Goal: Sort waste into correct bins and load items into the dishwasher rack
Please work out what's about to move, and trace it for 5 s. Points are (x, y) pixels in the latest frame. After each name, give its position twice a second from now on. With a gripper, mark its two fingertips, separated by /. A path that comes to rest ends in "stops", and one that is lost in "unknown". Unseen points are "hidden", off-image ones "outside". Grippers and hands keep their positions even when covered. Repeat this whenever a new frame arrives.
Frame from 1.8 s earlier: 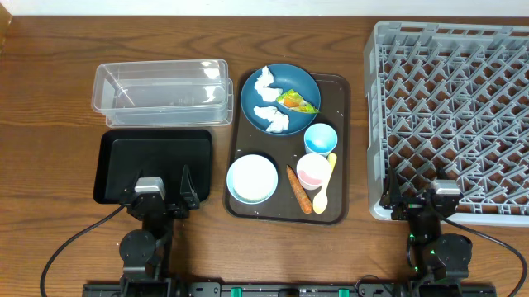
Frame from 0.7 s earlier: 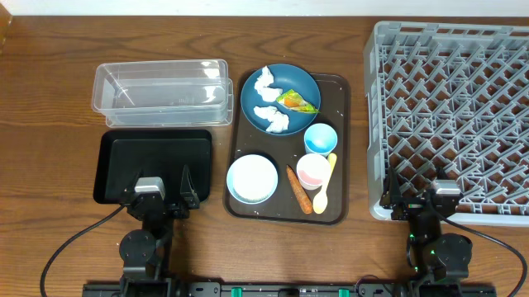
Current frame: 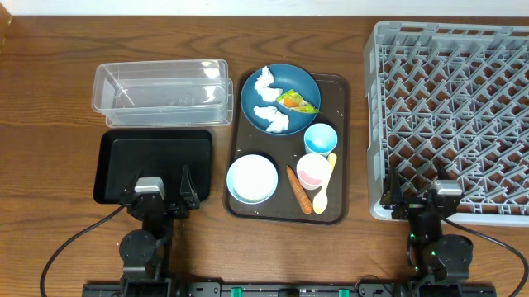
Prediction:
robot's left gripper: (142, 170)/(185, 167) (142, 172)/(185, 167) (138, 149)/(183, 145) (148, 119)/(191, 114) (214, 65)/(254, 69) (259, 81)/(288, 89) (256, 80)/(282, 87) (255, 77)/(279, 83) (261, 83)/(272, 86) (265, 84)/(266, 85) (253, 64)/(270, 68)
robot's right gripper: (392, 166)/(437, 168) (406, 157)/(454, 162) (403, 118)/(452, 121) (400, 112)/(448, 115) (400, 112)/(448, 115) (400, 113)/(448, 116) (399, 116)/(447, 119) stops

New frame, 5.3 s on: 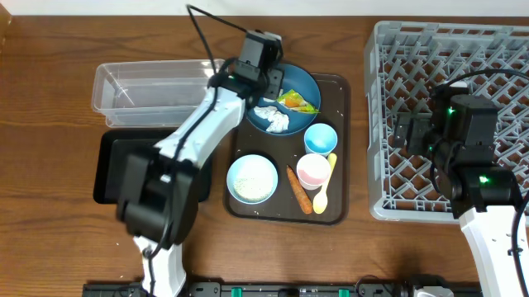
crumpled white tissue: (269, 89) hidden hidden hidden hidden hidden (179, 91) stops
yellow-green snack wrapper: (297, 101) (293, 101) (288, 100) stops
robot's left gripper: (255, 71)/(276, 77) (266, 84)/(269, 85) (260, 77)/(261, 77) (185, 65)/(186, 65) (175, 71)/(195, 70) (241, 82)/(259, 87) (264, 108)/(281, 114) (274, 115)/(275, 115) (259, 85)/(260, 86) (181, 74)/(182, 74) (172, 81)/(190, 80)

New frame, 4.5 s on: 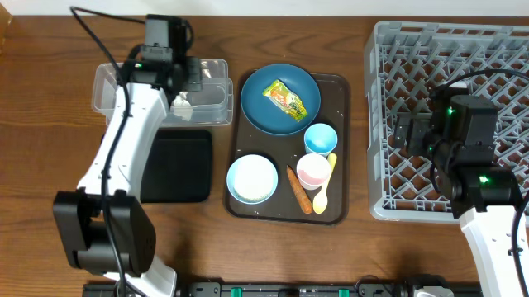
yellow-green snack wrapper: (285, 100) (285, 100) (285, 100) (286, 100) (288, 101) (290, 102) (293, 102) (292, 101) (261, 74) (230, 64) (209, 77)
robot's left gripper: (181, 74)/(182, 74) (172, 81)/(190, 80) (234, 71)/(253, 70) (273, 104)/(290, 95) (281, 117)/(296, 106) (290, 111)/(297, 106) (291, 113)/(298, 108) (292, 111)/(293, 110) (260, 88)/(261, 87) (175, 83)/(176, 82) (160, 88)/(173, 85)

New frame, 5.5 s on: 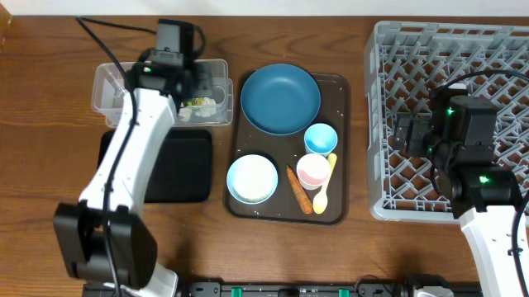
light blue cup: (320, 140) (320, 140) (320, 140) (319, 128) (297, 70) (315, 72) (328, 81) (330, 83) (330, 83) (331, 85) (360, 87)
robot's left gripper: (187, 81)/(206, 80) (276, 112)/(293, 116) (303, 135)/(316, 140) (309, 128)/(310, 128) (279, 62)/(279, 62) (304, 72)/(304, 71) (319, 81)/(319, 81) (319, 81)/(319, 81) (319, 82)/(319, 82) (307, 88)/(315, 85) (256, 103)/(269, 102)
robot's right gripper: (398, 120)/(446, 122) (398, 120)/(446, 122) (398, 120)/(446, 122) (400, 120)/(449, 123) (388, 101)/(427, 98) (339, 116)/(346, 85) (333, 108)/(340, 77) (333, 104)/(339, 77) (329, 101)/(334, 79) (328, 103)/(334, 86) (342, 103)/(358, 99)

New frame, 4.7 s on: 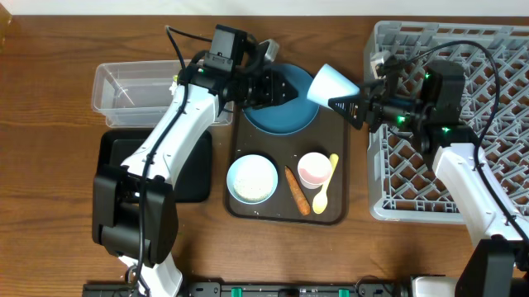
light blue cup: (332, 87) (384, 87) (463, 119) (527, 145) hidden (523, 176) (522, 179) (522, 179) hidden hidden hidden
pink cup: (314, 170) (314, 170) (314, 170) (314, 170) (314, 170) (314, 170) (314, 170) (314, 170) (314, 170) (313, 166) (301, 129)
robot's left gripper: (285, 95)/(296, 93) (230, 97)/(245, 96) (221, 93)/(236, 93) (221, 94)/(236, 93) (221, 95)/(236, 95) (219, 95)/(237, 95) (235, 100)/(255, 101) (272, 139)/(291, 145) (290, 160)/(308, 168) (302, 164)/(303, 164) (278, 119)/(279, 119)
robot's right gripper: (331, 101)/(341, 91) (382, 98)/(403, 98) (488, 107)/(514, 120) outside outside outside (515, 101)/outside (423, 81)/(460, 90) (411, 82)/(448, 89) (411, 82)/(448, 89) (412, 83)/(452, 90)

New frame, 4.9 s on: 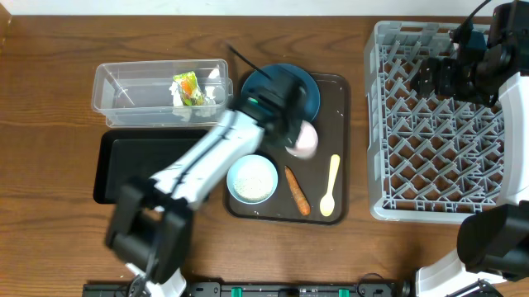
pink cup: (302, 140) (298, 57) (318, 58) (329, 63) (316, 62) (300, 61) (295, 63) (297, 68) (297, 71) (296, 68) (304, 69)
robot's left gripper: (286, 133)/(286, 133) (276, 46)/(276, 46) (300, 57)/(300, 57) (312, 65)/(312, 65) (311, 64)/(312, 64) (285, 59)/(286, 59) (282, 70)/(282, 70) (282, 71)/(282, 71) (284, 72)/(284, 72) (284, 72)/(284, 71) (271, 76)/(279, 71)
robot's right gripper: (412, 83)/(451, 90) (383, 87)/(411, 82) (348, 95)/(351, 66) (334, 84)/(333, 48) (328, 83)/(325, 48) (339, 71)/(343, 43) (329, 80)/(328, 44) (315, 87)/(312, 49) (301, 89)/(297, 60) (299, 85)/(296, 62) (298, 75)/(306, 63)

